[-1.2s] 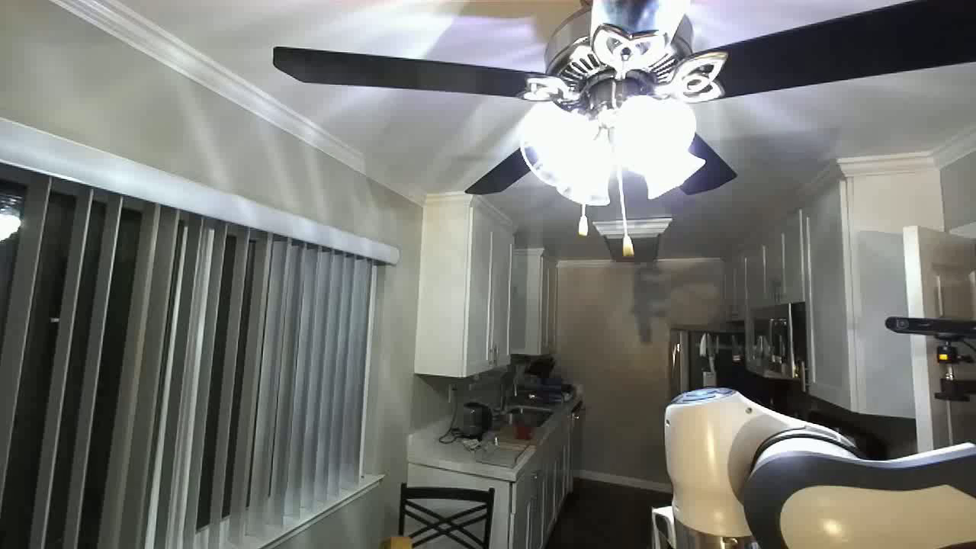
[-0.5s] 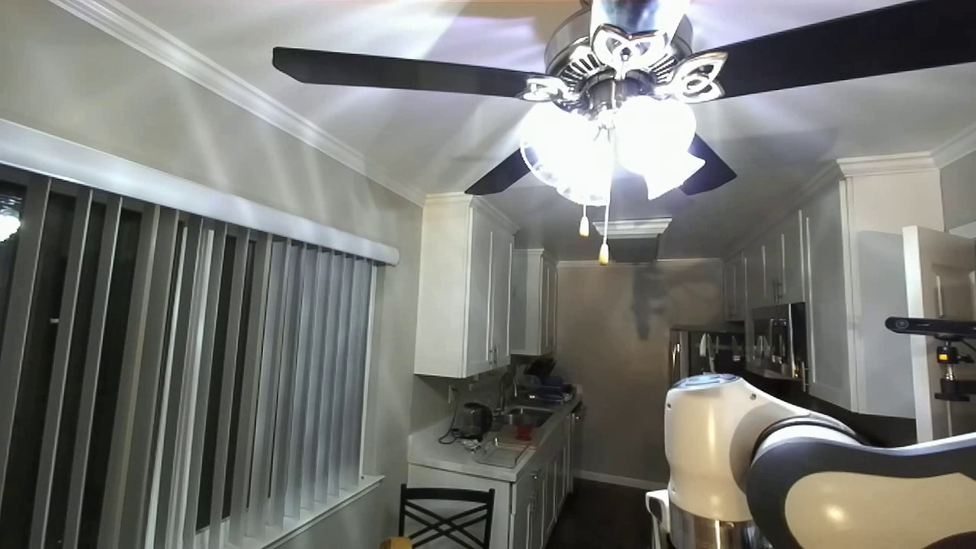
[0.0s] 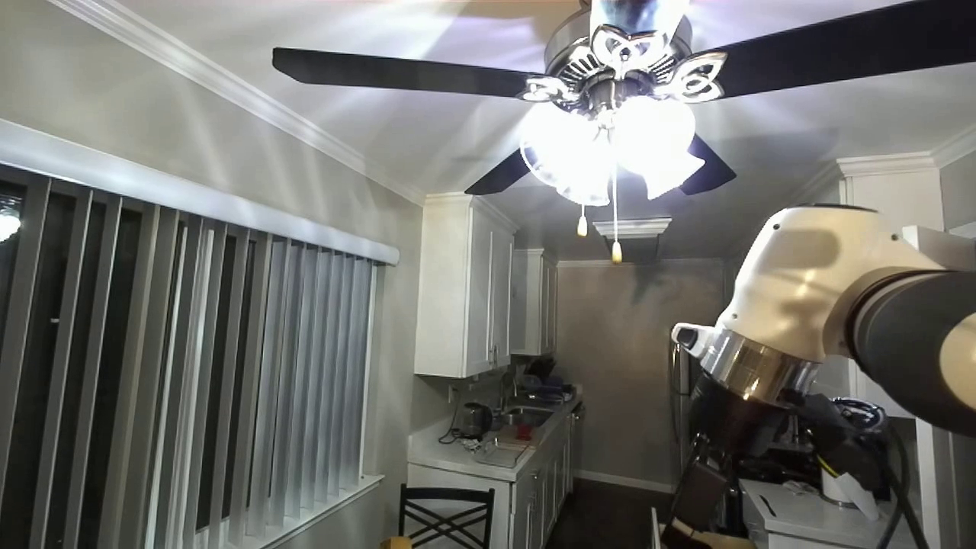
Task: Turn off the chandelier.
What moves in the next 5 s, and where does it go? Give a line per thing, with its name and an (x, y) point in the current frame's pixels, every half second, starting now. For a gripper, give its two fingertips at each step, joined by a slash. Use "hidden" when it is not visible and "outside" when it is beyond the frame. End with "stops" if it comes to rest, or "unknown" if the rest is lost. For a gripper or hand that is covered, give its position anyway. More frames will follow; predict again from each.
gripper: (685, 501)/(672, 544) (687, 493)/(673, 535) (675, 446)/(656, 476) (675, 301)/(640, 305) (657, 261)/(617, 260) (650, 278)/(609, 277) (657, 261)/(616, 256) (649, 251)/(608, 247) stops

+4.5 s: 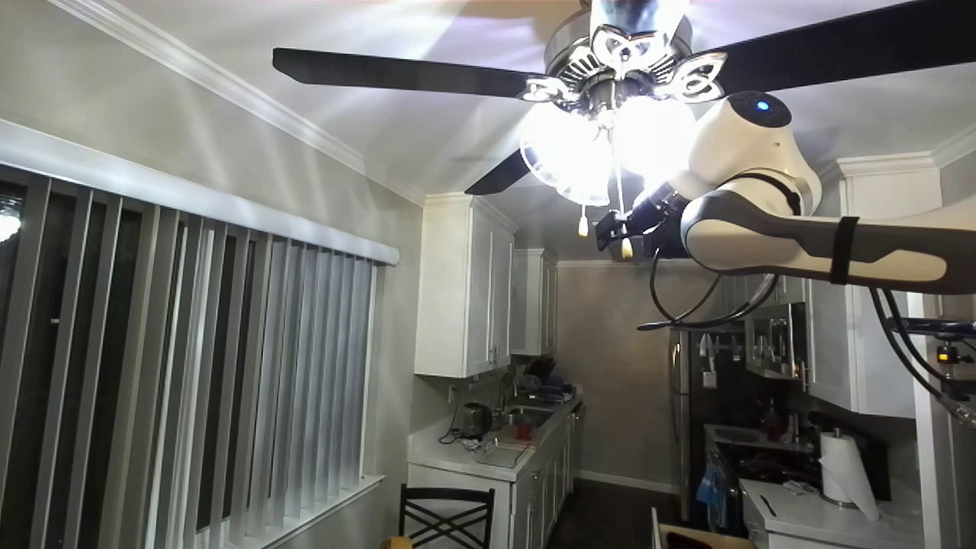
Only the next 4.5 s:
wooden pull-chain knob: (627, 247) (618, 249) (610, 252) (614, 252) (617, 252) (608, 254) (605, 258) (609, 215) (584, 223) (590, 250)
gripper: (643, 248)/(602, 247) (643, 248)/(602, 246) (637, 249)/(603, 247) (630, 252)/(610, 251) (626, 256)/(607, 256) (609, 259)/(601, 258) (608, 263)/(600, 263) (607, 265)/(600, 265) (616, 277)/(591, 278) (630, 288)/(592, 290)

